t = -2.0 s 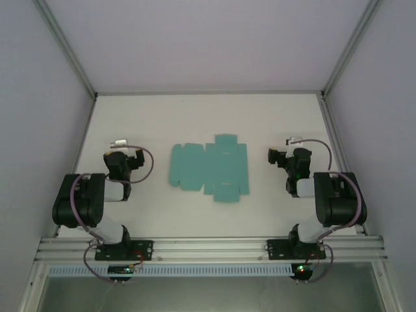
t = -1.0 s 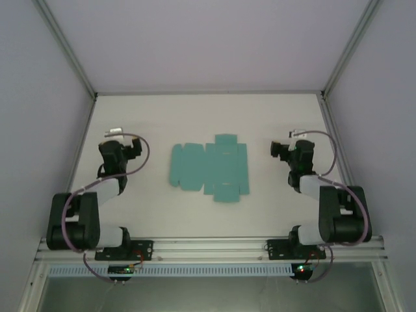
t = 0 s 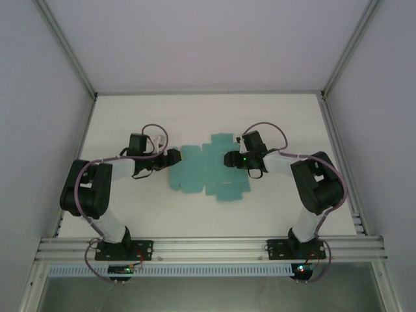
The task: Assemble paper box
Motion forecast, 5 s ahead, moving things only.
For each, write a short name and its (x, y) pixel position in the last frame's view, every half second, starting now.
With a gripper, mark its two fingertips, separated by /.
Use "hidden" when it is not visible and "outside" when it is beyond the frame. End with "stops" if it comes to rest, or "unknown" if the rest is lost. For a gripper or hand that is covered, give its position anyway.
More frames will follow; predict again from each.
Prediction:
teal paper box: (210, 168) (211, 164) (213, 140) (210, 149) (207, 157) (204, 164) (204, 167) (202, 170) (201, 169) (199, 168) (206, 164)
robot's left gripper: (172, 160)/(183, 156) (183, 154)/(183, 154) (182, 133)/(182, 133) (179, 131)/(179, 130) (162, 147)/(175, 141) (174, 142)/(188, 137) (186, 118)/(198, 114) (194, 128)/(204, 125) (198, 136)/(207, 134) (205, 134)/(211, 131) (159, 147)/(177, 142)
robot's right gripper: (225, 160)/(235, 161) (224, 156)/(237, 157) (244, 142)/(257, 142) (248, 148)/(251, 148) (244, 153)/(244, 153) (230, 154)/(230, 154) (227, 145)/(227, 145) (225, 144)/(225, 144) (226, 141)/(226, 141) (223, 141)/(223, 141) (235, 141)/(235, 141)

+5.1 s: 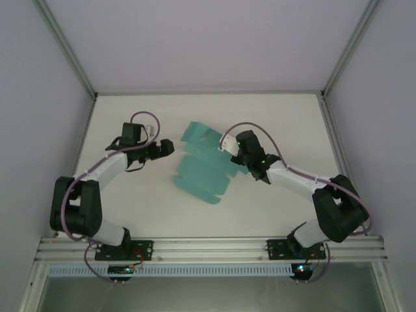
teal paper box: (207, 163) (207, 162) (203, 162) (203, 161) (209, 155) (208, 154) (209, 155) (212, 155) (213, 156) stops
robot's left gripper: (154, 151)/(172, 146) (170, 151)/(185, 149) (188, 152)/(194, 151) (187, 150)/(193, 149) (161, 141)/(177, 139) (139, 140)/(157, 131) (157, 137)/(173, 133) (175, 142)/(187, 142) (165, 153)/(178, 152) (183, 150)/(194, 151) (188, 146)/(197, 147)
robot's right gripper: (236, 142)/(236, 142) (235, 144)/(235, 144) (230, 142)/(230, 142) (231, 142)/(231, 142) (225, 131)/(225, 131) (218, 133)/(218, 133) (218, 134)/(218, 134) (221, 134)/(221, 134) (221, 134)/(221, 134) stops

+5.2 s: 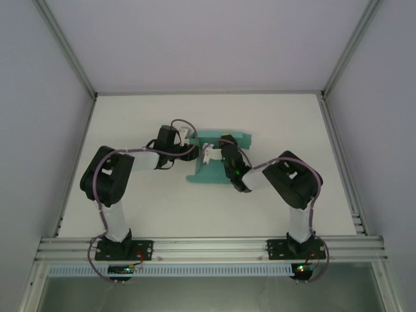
teal paper box: (216, 155) (217, 156) (215, 156) (213, 156) (212, 156) (209, 153) (204, 149) (203, 151) (201, 153) (200, 155) (200, 157)
robot's left gripper: (191, 147)/(199, 148) (196, 149)/(201, 150) (194, 145)/(199, 146) (194, 141)/(195, 141) (192, 139)/(196, 140) (194, 138)/(194, 138) (192, 131)/(193, 131) (195, 135)/(195, 135) (194, 131)/(195, 131) (190, 144)/(192, 144) (185, 144)/(192, 144)
robot's right gripper: (225, 135)/(225, 135) (225, 135)/(225, 135) (224, 136)/(224, 136) (223, 137)/(223, 137) (222, 137)/(222, 137) (225, 142)/(228, 133) (236, 141)/(251, 128) (231, 138)/(232, 138) (227, 141)/(227, 141) (224, 150)/(224, 150) (223, 151)/(223, 151)

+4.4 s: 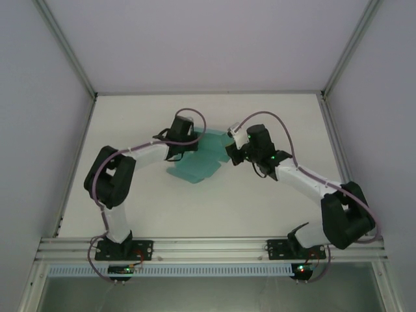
robot's left gripper: (192, 138)/(194, 138) (186, 144)/(192, 144) (185, 141)/(193, 141) (188, 139)/(194, 139) (191, 145)/(195, 145) (193, 141)/(194, 141) (193, 142)/(194, 141) (180, 146)/(193, 144) (186, 142)/(194, 141) (194, 138)/(195, 138) (186, 141)/(187, 141)
robot's right gripper: (226, 146)/(226, 146) (223, 151)/(223, 151) (224, 150)/(224, 150) (224, 150)/(225, 150) (225, 150)/(225, 150) (226, 149)/(226, 149) (227, 148)/(228, 148) (226, 150)/(227, 150) (227, 150)/(227, 150) (228, 148)/(229, 148) (228, 151)/(236, 146)

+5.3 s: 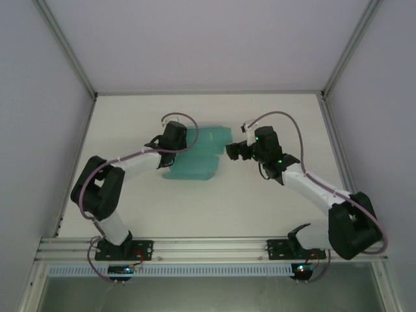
teal paper box: (196, 152) (196, 153) (190, 157) (184, 160) (192, 159) (193, 157) (194, 155) (196, 155) (199, 153) stops
robot's left gripper: (176, 135)/(177, 135) (174, 137)/(175, 136) (171, 139)/(172, 139) (167, 141)/(168, 141) (176, 142)/(177, 142) (186, 136)/(186, 136) (188, 134)/(188, 134) (183, 136)/(184, 136) (186, 136)/(186, 136) (185, 135)/(185, 135) (183, 131)/(184, 131)
robot's right gripper: (229, 143)/(250, 135) (227, 116)/(249, 113) (215, 129)/(234, 123) (205, 139)/(218, 132) (214, 142)/(221, 137) (216, 140)/(217, 139) (217, 144)/(224, 136) (219, 127)/(235, 120) (211, 138)/(230, 129) (223, 142)/(244, 133) (235, 161)/(255, 154)

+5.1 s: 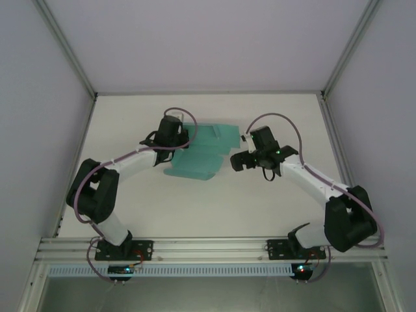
teal paper box: (200, 150) (200, 150) (198, 150) (200, 151) (200, 152) (200, 153) (200, 152) (200, 152) (204, 151) (211, 149) (213, 149)
robot's left gripper: (184, 131)/(184, 131) (185, 132)/(185, 132) (182, 132)/(183, 132) (187, 133)/(188, 133) (186, 134)/(187, 134) (186, 135)/(186, 135) (185, 135)/(186, 135) (185, 135)/(185, 135) (186, 137)/(187, 137) (192, 136)/(193, 136) (193, 136)/(193, 137)
robot's right gripper: (234, 160)/(254, 153) (224, 145)/(244, 138) (230, 159)/(249, 152) (221, 144)/(240, 137) (220, 141)/(240, 135) (247, 135)/(265, 133) (227, 145)/(236, 140) (212, 146)/(221, 141) (219, 138)/(221, 137) (227, 136)/(228, 136) (226, 136)/(228, 136)

